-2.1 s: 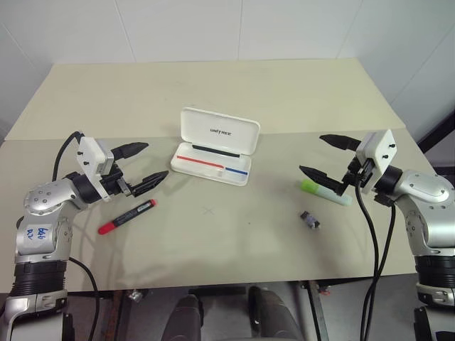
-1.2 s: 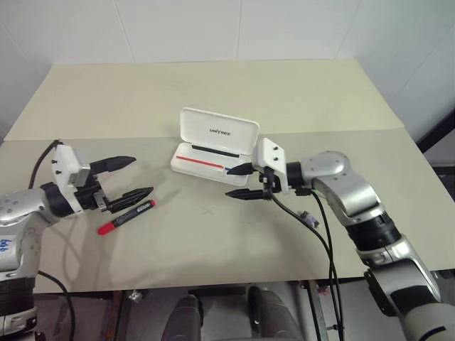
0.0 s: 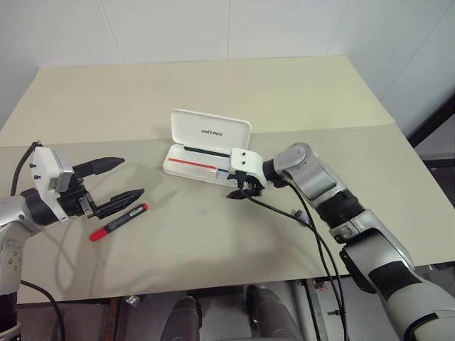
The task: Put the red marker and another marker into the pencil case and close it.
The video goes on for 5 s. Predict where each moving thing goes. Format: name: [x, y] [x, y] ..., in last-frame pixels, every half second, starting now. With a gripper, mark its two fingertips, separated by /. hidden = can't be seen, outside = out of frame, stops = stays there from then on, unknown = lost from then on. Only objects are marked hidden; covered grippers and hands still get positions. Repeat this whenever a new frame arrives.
white pencil case: [207, 148] [203, 149] [211, 164] [221, 181] [222, 186] stops
red and black marker: [119, 222] [119, 222] [119, 222] [119, 222] [119, 222] [119, 222] [119, 222] [119, 222] [119, 222] [126, 215] [139, 203]
left gripper: [125, 160]/[144, 190] [125, 159]/[145, 189] [131, 158]/[150, 188] [137, 156]/[155, 188] [141, 159]/[157, 190] [141, 159]/[158, 190] [136, 170]/[151, 201] [113, 194]/[129, 223] [105, 211]/[118, 232] [116, 211]/[124, 225] [129, 204]/[133, 213]
right gripper: [227, 177]/[226, 196] [225, 180]/[223, 186] [234, 195]/[232, 202] [246, 212]/[244, 220] [249, 217]/[249, 224] [241, 211]/[245, 230] [239, 195]/[247, 229] [243, 164]/[247, 203] [244, 149]/[243, 190] [249, 148]/[245, 188] [259, 145]/[252, 183]

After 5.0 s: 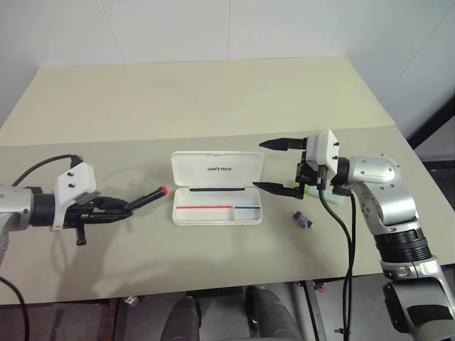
red and black marker: [139, 203] [200, 188] [218, 196] stops
green highlighter: [320, 192] [320, 192] [320, 192] [320, 192] [320, 192] [320, 192] [319, 190] [311, 186] [269, 195] [219, 215] [209, 214]
left gripper: [129, 204]/[133, 213] [191, 186]/[193, 195] [209, 191]/[211, 201] [212, 185]/[214, 206] [215, 178]/[216, 212] [194, 170]/[196, 210] [165, 170]/[169, 211] [159, 170]/[164, 212] [146, 180]/[152, 219] [132, 191]/[138, 229] [132, 190]/[139, 228]
right gripper: [259, 145]/[252, 183] [284, 151]/[274, 185] [292, 153]/[279, 187] [298, 156]/[284, 187] [304, 159]/[290, 187] [314, 165]/[302, 190] [318, 171]/[311, 192] [307, 178]/[305, 192] [265, 187]/[266, 204] [215, 207]/[217, 222] [205, 206]/[207, 221]

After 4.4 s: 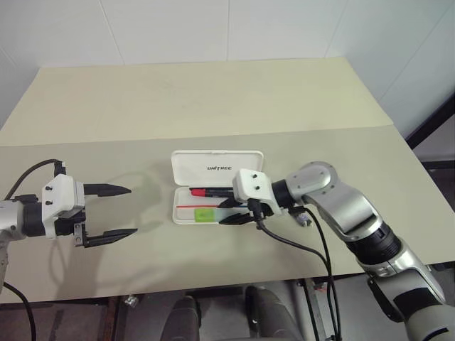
green highlighter: [221, 215] [211, 214] [201, 214] [199, 215] [202, 214] stops
small purple and black eraser: [304, 220] hidden hidden hidden [304, 220] [304, 220] [304, 220] [302, 218] [282, 213] [247, 210] [248, 213]
left gripper: [132, 191]/[138, 229] [132, 191]/[139, 229] [132, 190]/[140, 228] [134, 189]/[142, 227] [144, 186]/[151, 224] [172, 183]/[174, 220] [181, 183]/[183, 220] [181, 184]/[183, 221] [176, 186]/[178, 223] [167, 188]/[171, 225] [167, 187]/[172, 225]
right gripper: [217, 207]/[219, 222] [207, 206]/[209, 222] [197, 206]/[198, 221] [194, 198]/[196, 222] [212, 181]/[213, 214] [288, 189]/[280, 217] [312, 214]/[301, 240] [306, 214]/[300, 225] [285, 208]/[281, 217] [252, 205]/[250, 215] [248, 191]/[250, 216]

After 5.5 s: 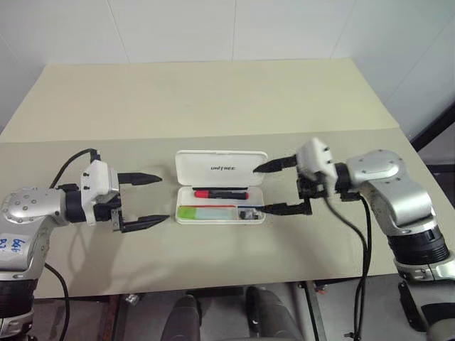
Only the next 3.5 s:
white pencil case: [219, 188] [219, 188] [219, 188] [219, 191] [221, 203] stops
left gripper: [162, 179]/[170, 216] [155, 164]/[157, 175] [141, 121]/[144, 124] [177, 155]/[178, 158] [195, 183]/[195, 186] [212, 203]/[212, 206] [182, 184]/[189, 199] [139, 154]/[157, 188]
right gripper: [253, 170]/[255, 208] [268, 152]/[268, 191] [272, 148]/[269, 186] [268, 150]/[265, 188] [267, 153]/[263, 190] [265, 156]/[261, 193] [267, 154]/[263, 190] [272, 148]/[267, 183]

